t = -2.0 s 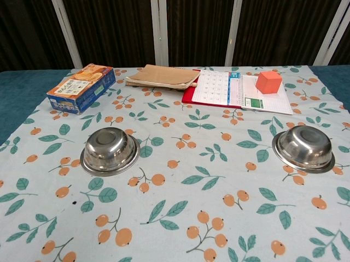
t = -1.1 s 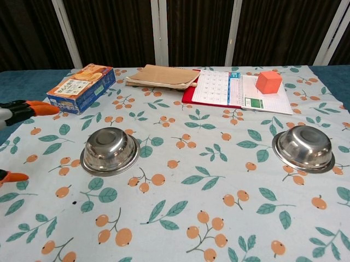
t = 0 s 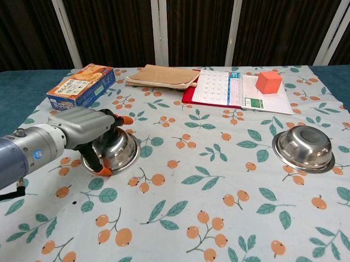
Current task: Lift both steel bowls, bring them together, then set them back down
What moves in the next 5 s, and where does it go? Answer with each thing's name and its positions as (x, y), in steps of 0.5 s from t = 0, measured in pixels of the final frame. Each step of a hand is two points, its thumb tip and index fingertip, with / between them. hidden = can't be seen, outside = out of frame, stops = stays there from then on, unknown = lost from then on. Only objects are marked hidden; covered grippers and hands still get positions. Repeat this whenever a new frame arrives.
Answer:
steel bowl: (110, 152) (113, 151) (105, 148) (91, 143) (79, 139) (77, 138) (72, 135) (70, 135) (68, 135) (68, 136) (78, 128)
steel bowl: (304, 150) (304, 150) (304, 150) (304, 150) (304, 150) (304, 150) (301, 145) (300, 146) (301, 150) (302, 149) (308, 133)
left robot hand: (111, 173)/(133, 121) (115, 173)/(133, 130) (105, 170)/(127, 128) (88, 167)/(115, 124) (75, 163)/(105, 120) (74, 161)/(102, 119) (70, 158)/(98, 116) (67, 158)/(94, 116) (65, 158)/(93, 116) (65, 159)/(93, 116) (74, 152)/(102, 108)
right robot hand: outside outside outside outside (323, 154)/(292, 113) (313, 156)/(284, 117) (307, 156)/(281, 121) (309, 163)/(279, 124) (309, 168)/(280, 128) (309, 166)/(282, 127) (313, 146)/(290, 107)

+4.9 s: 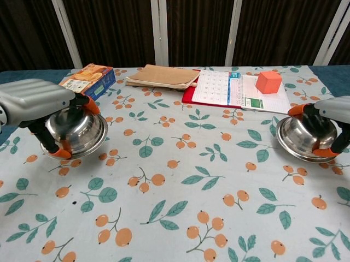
steel bowl: (74, 132) (102, 102) (114, 82) (143, 76) (163, 76) (178, 71) (192, 65) (196, 60) (191, 51) (203, 62) (198, 50)
steel bowl: (307, 138) (313, 100) (340, 60) (322, 74) (285, 63) (253, 55) (235, 49) (245, 41) (265, 41) (246, 45) (250, 40)
left robot hand: (71, 156)/(99, 113) (98, 129)/(122, 76) (111, 116)/(136, 47) (138, 112)/(164, 39) (157, 114)/(185, 37) (171, 114)/(201, 28) (186, 113)/(218, 16) (187, 114)/(225, 6) (181, 108)/(222, 1) (192, 115)/(236, 10) (192, 107)/(230, 0)
right robot hand: (313, 152)/(288, 113) (316, 110)/(304, 71) (341, 53)/(349, 44) (331, 58)/(337, 60) (299, 41)/(300, 58) (268, 28)/(268, 54) (247, 15)/(249, 52) (258, 3)/(259, 42) (283, 11)/(282, 43) (261, 7)/(262, 46) (266, 3)/(267, 37)

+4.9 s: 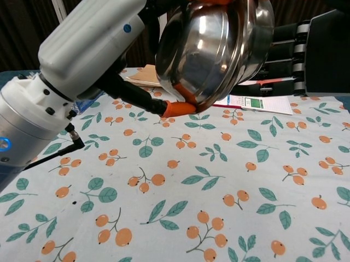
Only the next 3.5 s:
steel bowl: (202, 52) (182, 41) (145, 80) (122, 118) (121, 148) (118, 160) (116, 165) (116, 165)
steel bowl: (242, 38) (282, 47) (324, 60) (327, 115) (318, 159) (308, 173) (299, 180) (296, 180)
left robot hand: (196, 109)/(234, 0) (175, 97)/(212, 0) (137, 118)/(171, 41) (116, 147)/(145, 94) (114, 173)/(144, 125) (117, 180)/(142, 126) (120, 161)/(139, 103) outside
right robot hand: (258, 0)/(259, 36) (300, 17)/(300, 40) (332, 52)/(336, 34) (331, 129)/(324, 84) (324, 173)/(307, 129) (317, 174)/(302, 140) (318, 158)/(301, 127) outside

